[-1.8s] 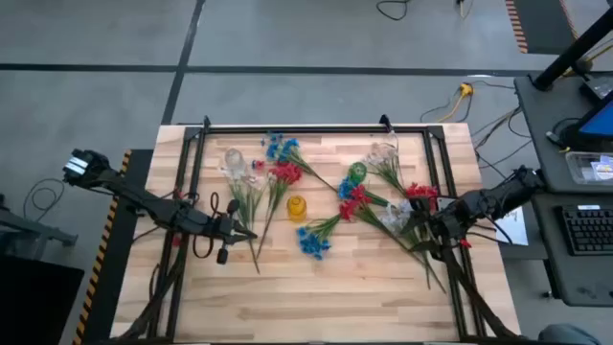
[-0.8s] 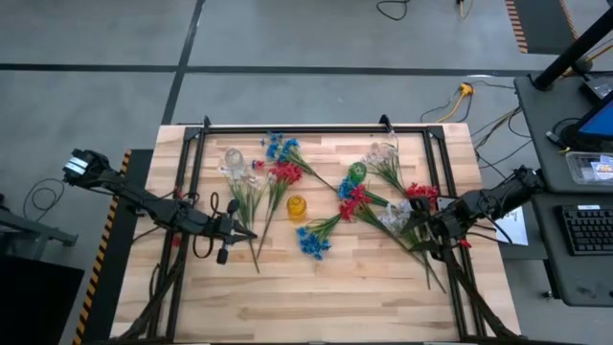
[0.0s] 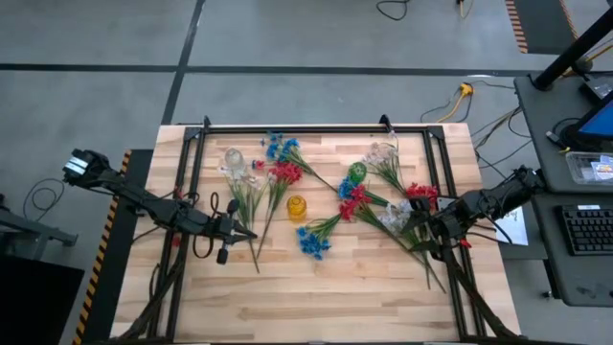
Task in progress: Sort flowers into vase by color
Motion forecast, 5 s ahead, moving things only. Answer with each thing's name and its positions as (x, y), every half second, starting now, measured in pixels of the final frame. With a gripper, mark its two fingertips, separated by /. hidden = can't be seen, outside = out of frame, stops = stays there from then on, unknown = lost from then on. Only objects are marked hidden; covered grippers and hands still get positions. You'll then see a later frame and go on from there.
robot's left gripper: (257, 238)/(257, 238) (257, 238)/(257, 238) (257, 238)/(257, 238) (257, 238)/(257, 238) (257, 238)/(257, 238) (257, 238)/(257, 238) (257, 238)/(257, 238) (256, 225)/(256, 225) (267, 219)/(267, 219) (246, 231)/(247, 232) (238, 226)/(248, 228)
robot's right gripper: (406, 252)/(399, 237) (406, 252)/(399, 237) (406, 252)/(399, 237) (406, 252)/(399, 237) (406, 252)/(399, 237) (406, 252)/(399, 237) (406, 252)/(399, 237) (414, 244)/(404, 229) (393, 207)/(392, 193) (382, 211)/(382, 196) (379, 213)/(379, 197)

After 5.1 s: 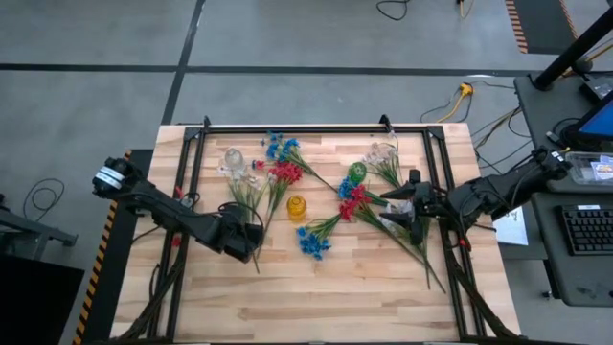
white flower bunch: (245, 201) (246, 199) (246, 196) (247, 194) (275, 151) (331, 212) (321, 172) (339, 172) (355, 192) (356, 187) (362, 192)
robot's left gripper: (240, 227)/(251, 229) (242, 230)/(250, 231) (239, 229)/(239, 229) (237, 214)/(237, 214) (249, 180)/(250, 180) (292, 211)/(292, 211) (289, 193)/(289, 193) (304, 192)/(304, 192) (314, 199)/(314, 199) (315, 194)/(315, 194) (325, 196)/(325, 196)
robot's right gripper: (379, 213)/(380, 197) (379, 214)/(380, 198) (379, 214)/(380, 198) (379, 214)/(380, 198) (379, 214)/(380, 199) (380, 220)/(380, 205) (376, 226)/(377, 211) (376, 226)/(376, 211) (374, 225)/(374, 210) (372, 220)/(373, 205) (372, 220)/(373, 205)

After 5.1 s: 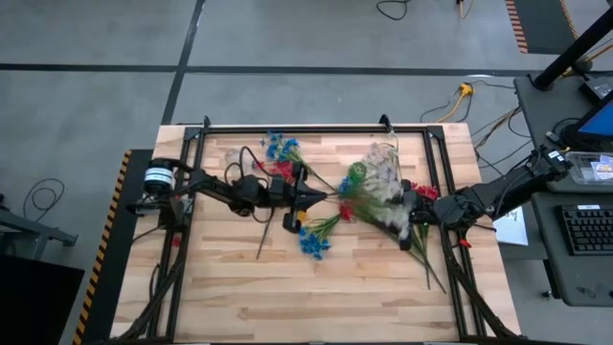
white flower bunch: (364, 194) (360, 186) (308, 140) (302, 189) (295, 253) (271, 281) (273, 270) (274, 271) (274, 265) (283, 254) (288, 220)
robot's left gripper: (326, 196)/(326, 196) (321, 181)/(321, 181) (277, 151)/(277, 151) (270, 205)/(270, 205) (265, 248)/(265, 248) (247, 263)/(247, 263) (241, 253)/(244, 259) (249, 255)/(249, 269) (249, 259)/(250, 265) (252, 263)/(252, 263) (288, 219)/(288, 219)

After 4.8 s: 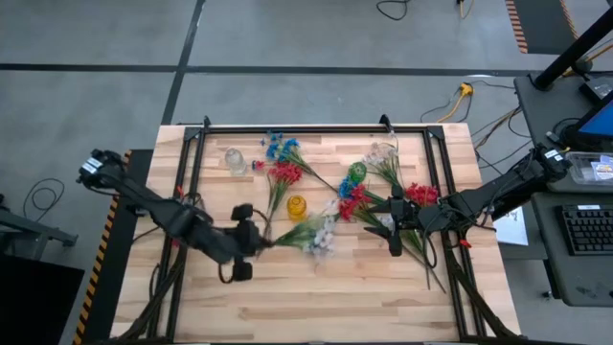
white flower bunch: (299, 236) (271, 197) (280, 180) (276, 174) (276, 174) (278, 181) (278, 193) stops
robot's left gripper: (272, 242)/(272, 242) (288, 190)/(288, 190) (300, 188)/(300, 188) (290, 181)/(290, 181) (294, 182)/(295, 183) (296, 183)/(301, 194) (296, 190)/(302, 206) (284, 195)/(290, 212) (266, 203)/(271, 218) (252, 202)/(260, 215) (246, 201)/(254, 214)

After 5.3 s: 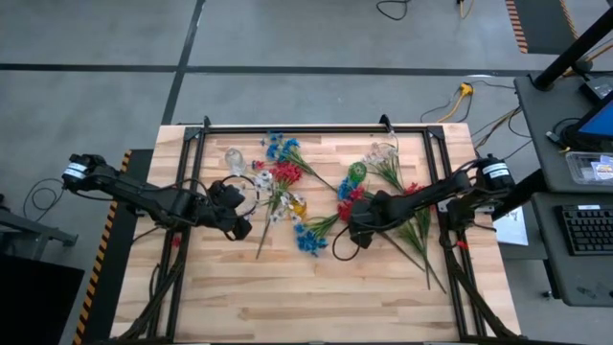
red flower bunch: (370, 220) (370, 218) (368, 200) (365, 162) (370, 144) (376, 131) (377, 124) (372, 127) (366, 127) stops
robot's right gripper: (361, 223)/(367, 213) (364, 217)/(365, 216) (361, 206)/(361, 205) (351, 163)/(351, 163) (378, 115)/(378, 115) (379, 114)/(379, 114) (371, 118)/(372, 118) (367, 124)/(371, 121) (365, 133)/(374, 127) (359, 164)/(367, 153) (347, 219)/(346, 205)

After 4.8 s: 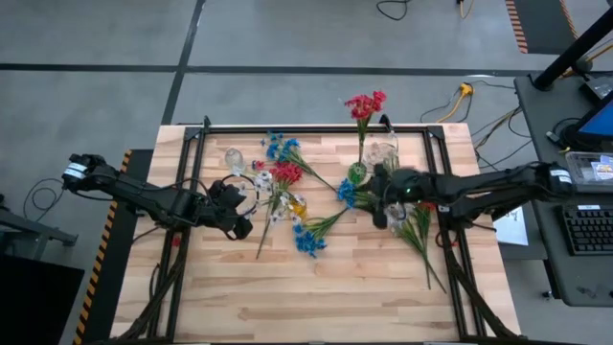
blue flower bunch: (320, 229) (320, 229) (321, 228) (323, 227) (324, 233) (324, 258) (325, 283) (309, 288) (297, 288) (281, 280) (222, 241)
blue flower bunch: (365, 198) (365, 198) (366, 201) (368, 207) (369, 214) (370, 221) (371, 226) stops
robot's left gripper: (246, 198)/(255, 211) (247, 198)/(255, 211) (245, 219)/(252, 230) (232, 250)/(238, 262) (249, 257)/(250, 272) (270, 259)/(271, 280) (289, 264)/(293, 286) (308, 264)/(312, 281) (311, 271)/(312, 275) (303, 272)/(303, 272) (258, 233)/(258, 233)
robot's right gripper: (352, 206)/(352, 193) (339, 228)/(338, 215) (332, 230)/(330, 217) (333, 227)/(332, 223) (338, 234)/(338, 234) (335, 250)/(334, 250) (326, 275)/(326, 275) (309, 280)/(309, 279) (304, 278)/(304, 277) (310, 274)/(306, 263) (331, 260)/(326, 245)

